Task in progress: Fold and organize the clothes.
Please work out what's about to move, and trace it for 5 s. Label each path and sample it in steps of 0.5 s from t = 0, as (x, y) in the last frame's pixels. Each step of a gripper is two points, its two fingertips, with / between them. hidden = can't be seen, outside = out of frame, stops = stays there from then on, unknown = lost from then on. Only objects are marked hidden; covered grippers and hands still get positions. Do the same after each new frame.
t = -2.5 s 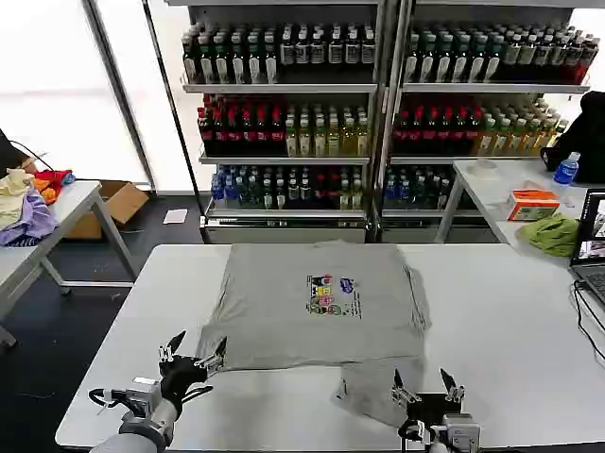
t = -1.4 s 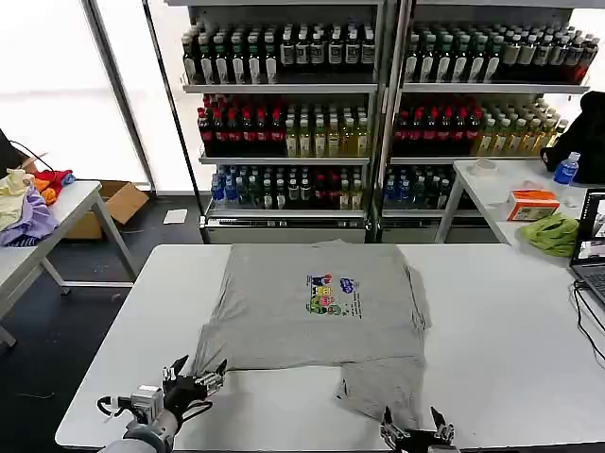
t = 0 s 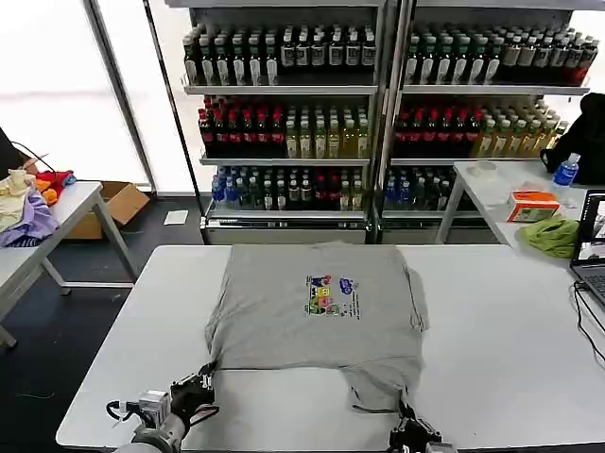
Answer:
grey printed T-shirt: (323, 312) (322, 300) (321, 287) (321, 284) stops
robot's left gripper: (216, 363)/(216, 363) (213, 326)/(213, 326) (217, 297)/(217, 297) (222, 283)/(222, 283) (224, 283)/(224, 283) (209, 282)/(237, 281) (210, 276)/(239, 276) (201, 286)/(230, 287) (198, 303)/(228, 305) (200, 307)/(229, 309) (199, 310)/(228, 312)
robot's right gripper: (402, 398)/(402, 398) (403, 334)/(403, 334) (396, 294)/(396, 294) (388, 274)/(388, 274) (383, 270)/(383, 270) (365, 267)/(396, 266) (369, 266)/(399, 270) (389, 284)/(420, 291) (402, 302)/(434, 309) (404, 310)/(436, 316) (403, 313)/(435, 318)

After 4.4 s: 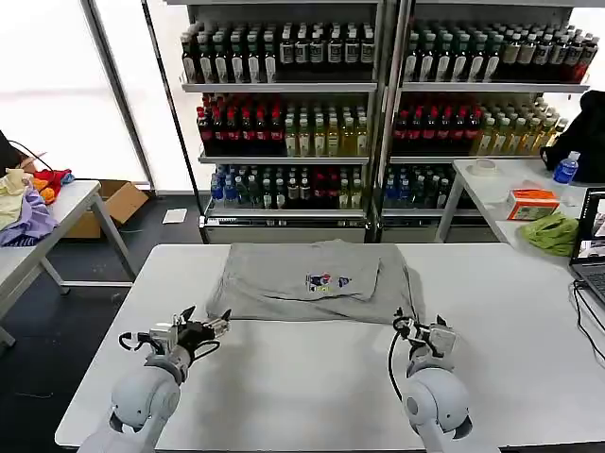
grey printed T-shirt: (320, 282) (320, 282) (320, 282) (320, 282) (320, 285) (322, 292) (327, 305) (333, 334) (336, 346) stops
robot's left gripper: (199, 306)/(229, 308) (200, 309)/(229, 312) (197, 309)/(227, 311) (217, 312)/(217, 312) (218, 315)/(218, 315) (211, 317)/(211, 317) (209, 336)/(209, 336) (210, 375)/(210, 375) (195, 400)/(231, 409) (191, 361)/(228, 370) (194, 312)/(226, 323)
robot's right gripper: (403, 309)/(435, 314) (404, 312)/(436, 318) (401, 318)/(431, 322) (414, 324)/(414, 324) (416, 330)/(416, 330) (417, 331)/(417, 331) (428, 349)/(428, 349) (451, 380)/(451, 380) (441, 387)/(483, 392) (456, 333)/(497, 340) (430, 268)/(466, 269)

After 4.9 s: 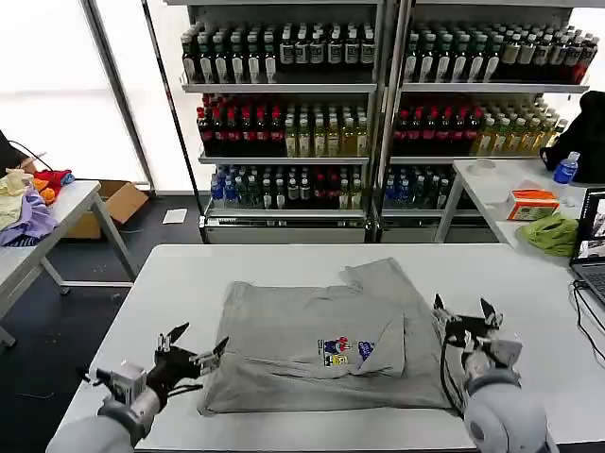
robot's left gripper: (193, 323)/(226, 334) (205, 280)/(233, 290) (219, 260)/(245, 266) (230, 267)/(255, 273) (230, 274)/(254, 279) (228, 278)/(252, 283) (240, 286)/(241, 286) (248, 291)/(248, 291) (245, 280)/(245, 280) (236, 277)/(236, 277) (232, 298)/(232, 298)
robot's right gripper: (437, 280)/(473, 282) (404, 237)/(435, 236) (393, 235)/(421, 233) (387, 248)/(414, 247) (381, 256)/(407, 254) (379, 263)/(404, 261) (392, 271)/(392, 271) (397, 281)/(397, 281) (394, 273)/(394, 273) (395, 252)/(395, 252) (398, 267)/(398, 267)

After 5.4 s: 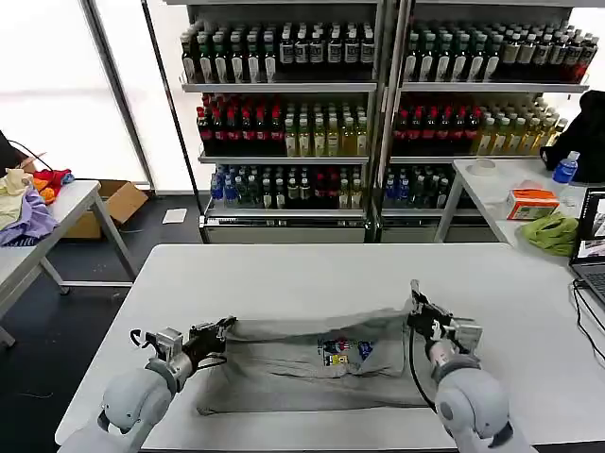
grey printed T-shirt: (334, 362) (334, 368) (334, 368) (334, 369) (334, 370) (334, 371) (334, 371) (334, 371) (334, 371) (330, 370) (262, 361)
robot's left gripper: (235, 317)/(235, 317) (232, 326)/(232, 326) (233, 331)/(233, 331) (233, 335)/(233, 336) (219, 337)/(246, 349) (217, 331)/(246, 343) (205, 325)/(236, 333) (211, 344)/(241, 349) (229, 357)/(229, 357) (226, 355)/(226, 355) (177, 338)/(177, 338)
robot's right gripper: (419, 294)/(419, 294) (434, 333)/(434, 333) (433, 348)/(433, 348) (433, 356)/(433, 356) (424, 360)/(445, 360) (423, 346)/(459, 345) (431, 315)/(469, 315) (434, 307)/(473, 308) (438, 303)/(478, 304) (443, 294)/(483, 296) (443, 283)/(484, 285)

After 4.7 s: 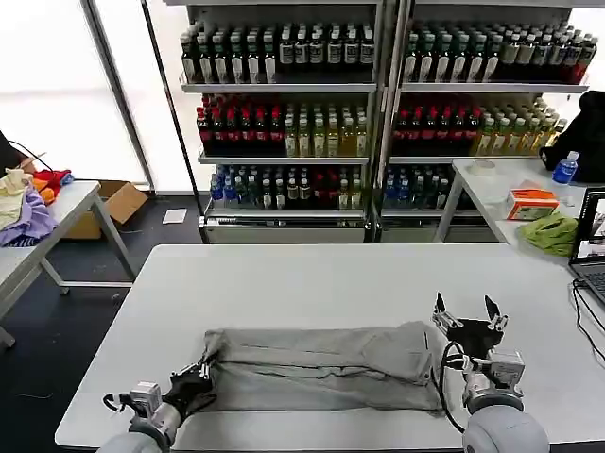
grey printed T-shirt: (321, 369) (222, 355) (159, 345) (192, 349) (206, 351) stops
robot's left gripper: (217, 351)/(217, 351) (124, 323)/(124, 323) (62, 294)/(62, 294) (160, 308)/(160, 308) (216, 321)/(216, 321) (239, 316)/(239, 316) (240, 318)/(258, 325) (250, 328)/(280, 338) (231, 304)/(261, 307) (179, 311)/(210, 310) (164, 323)/(195, 322)
robot's right gripper: (443, 290)/(483, 292) (442, 277)/(483, 280) (446, 275)/(488, 278) (456, 283)/(498, 288) (461, 295)/(504, 300) (464, 303)/(508, 309) (464, 306)/(507, 312) (462, 304)/(505, 310) (458, 297)/(500, 302) (455, 290)/(496, 295) (457, 290)/(499, 294)

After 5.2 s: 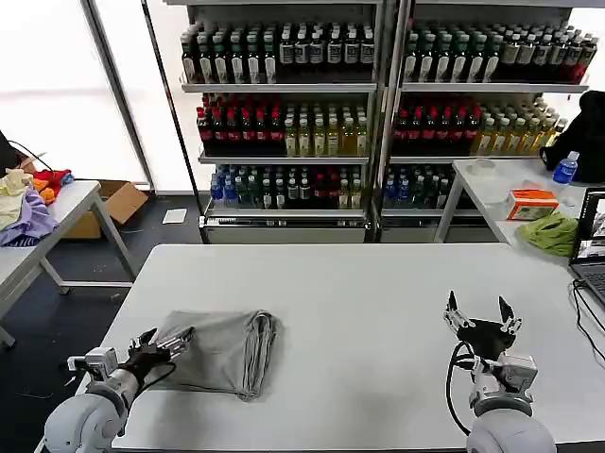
grey printed T-shirt: (210, 353) (204, 353) (199, 352) (181, 345) (154, 333) (155, 326) (239, 337) (272, 338) (281, 341) stops
robot's left gripper: (161, 326)/(191, 325) (178, 338)/(179, 338) (179, 341)/(179, 341) (126, 325)/(126, 325) (70, 286)/(70, 286) (172, 301)/(172, 301) (263, 314)/(293, 325) (296, 289)/(327, 298) (252, 281)/(283, 286) (212, 286)/(244, 289) (196, 292)/(228, 294)
robot's right gripper: (456, 290)/(497, 294) (456, 287)/(498, 291) (458, 284)/(499, 288) (454, 279)/(495, 283) (456, 280)/(497, 285) (458, 287)/(499, 292) (458, 299)/(499, 303) (439, 300)/(477, 303) (395, 301)/(428, 305) (350, 324)/(380, 327) (329, 328)/(353, 330)

